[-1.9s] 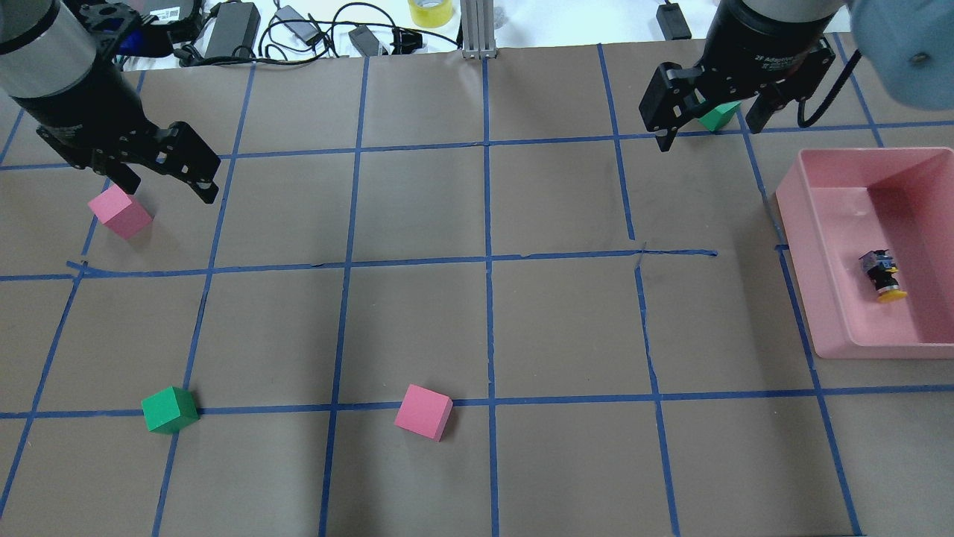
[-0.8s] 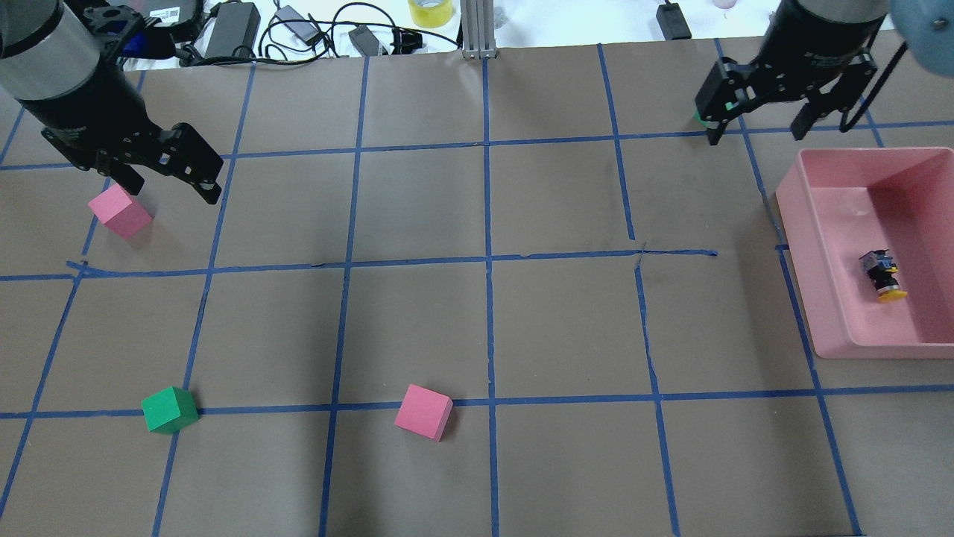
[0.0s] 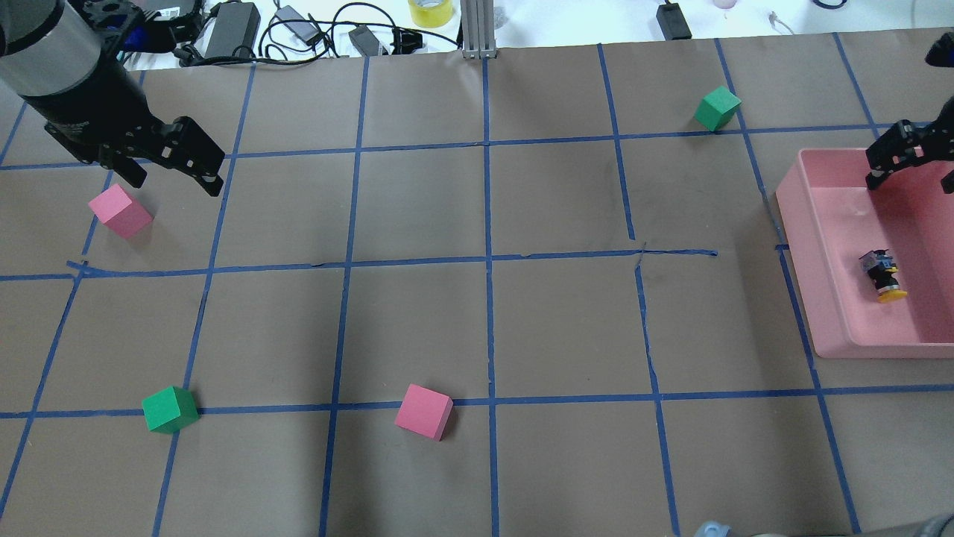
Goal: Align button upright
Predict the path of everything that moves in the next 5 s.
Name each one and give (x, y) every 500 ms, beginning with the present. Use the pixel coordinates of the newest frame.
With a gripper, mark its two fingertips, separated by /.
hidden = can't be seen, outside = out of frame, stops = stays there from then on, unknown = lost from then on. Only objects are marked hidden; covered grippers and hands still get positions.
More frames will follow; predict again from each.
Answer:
robot's right gripper: (879, 210)/(946, 215) (873, 240)/(936, 243) (868, 242)/(931, 244) (864, 241)/(925, 242) (857, 251)/(914, 246) (854, 253)/(910, 248) (849, 258)/(905, 253) (844, 262)/(899, 257) (843, 264)/(896, 259) (856, 266)/(876, 264) (865, 255)/(886, 253)

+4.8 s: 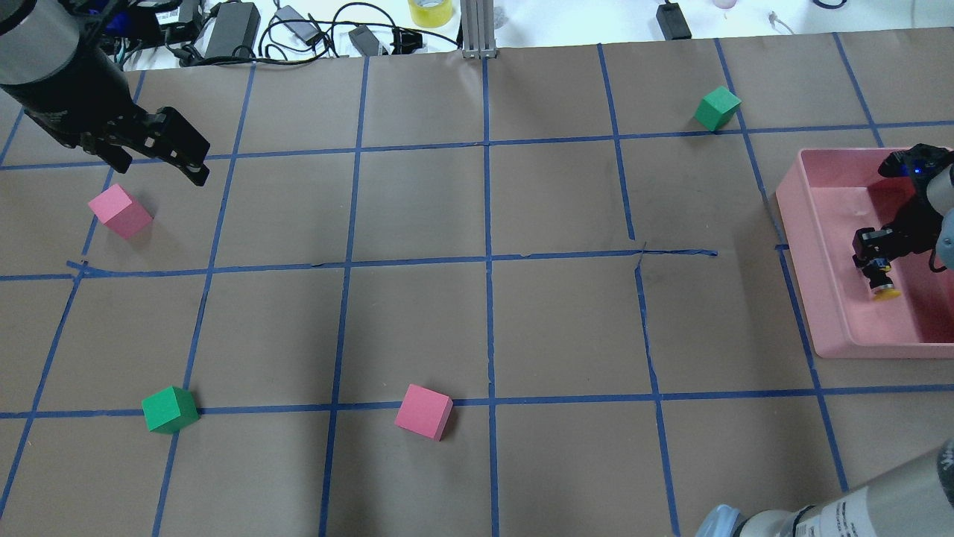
yellow-capped push button: (878, 276) (897, 253) (771, 229) (628, 205) (518, 207) (473, 239) (474, 248) (480, 256) stops
robot's left gripper: (130, 168)/(202, 179) (133, 171)/(207, 181) (138, 177)/(211, 185) (137, 179)/(209, 188) (138, 183)/(210, 192) (139, 182)/(210, 191) (147, 187)/(216, 195) (155, 192)/(223, 200) stops
robot's right gripper: (861, 261)/(881, 259) (883, 219)/(904, 217) (804, 141)/(827, 137) (612, 153)/(634, 153) (494, 192)/(514, 192) (459, 223)/(478, 222) (462, 233)/(480, 232) (469, 241)/(487, 239) (469, 248)/(488, 246) (469, 251)/(490, 249) (457, 234)/(508, 228)

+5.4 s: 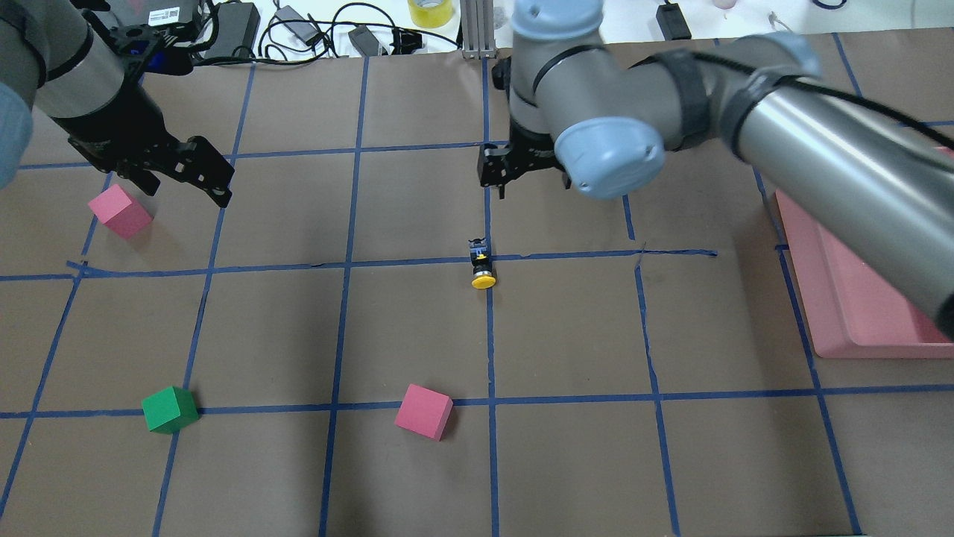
yellow-capped push button: (481, 263) (481, 263) (481, 263) (481, 263) (481, 263) (481, 263) (481, 263) (477, 265) (480, 259) (499, 250) (504, 241)
robot's left gripper: (158, 191)/(225, 201) (162, 195)/(228, 205) (223, 200)/(285, 203) (330, 208)/(388, 207) (395, 220)/(450, 219) (428, 244)/(480, 243) (447, 264)/(497, 262) (456, 283)/(495, 279) (475, 277)/(496, 272) (495, 266)/(515, 253) (515, 261)/(528, 241)
robot's right gripper: (505, 192)/(565, 183) (618, 127)/(691, 119) (646, 108)/(724, 100) (660, 114)/(738, 107) (657, 123)/(735, 116) (656, 128)/(733, 121) stops

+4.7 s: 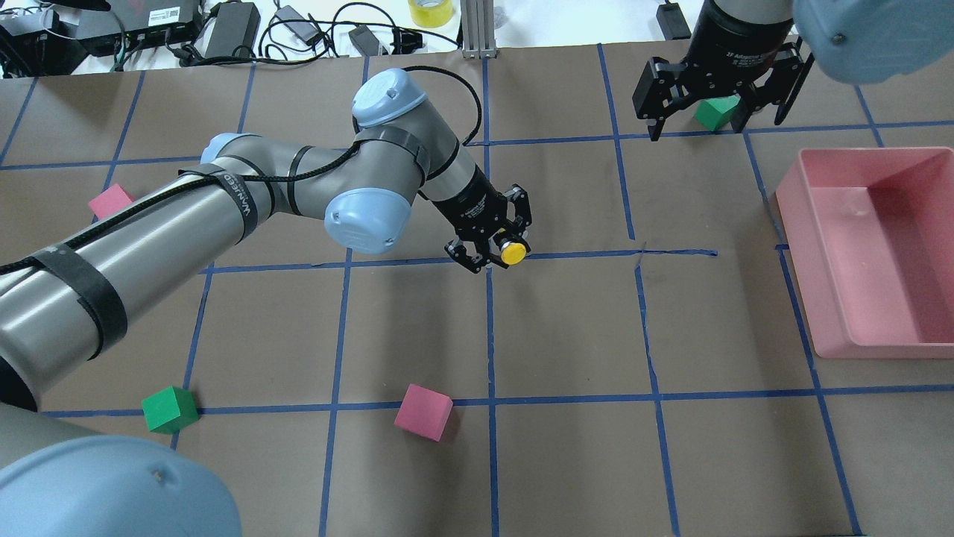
yellow-capped push button: (508, 248) (502, 237) (495, 226) (490, 228) (489, 242) (489, 249) stops
robot's left gripper: (505, 266)/(523, 250) (517, 252)/(528, 230) (509, 240)/(515, 216) (501, 239)/(504, 216) (498, 255)/(501, 233) (499, 262)/(502, 241) (498, 263)/(502, 241) (490, 273)/(497, 235) (472, 244)/(480, 202) (379, 196)/(406, 148) (222, 150)/(283, 132)

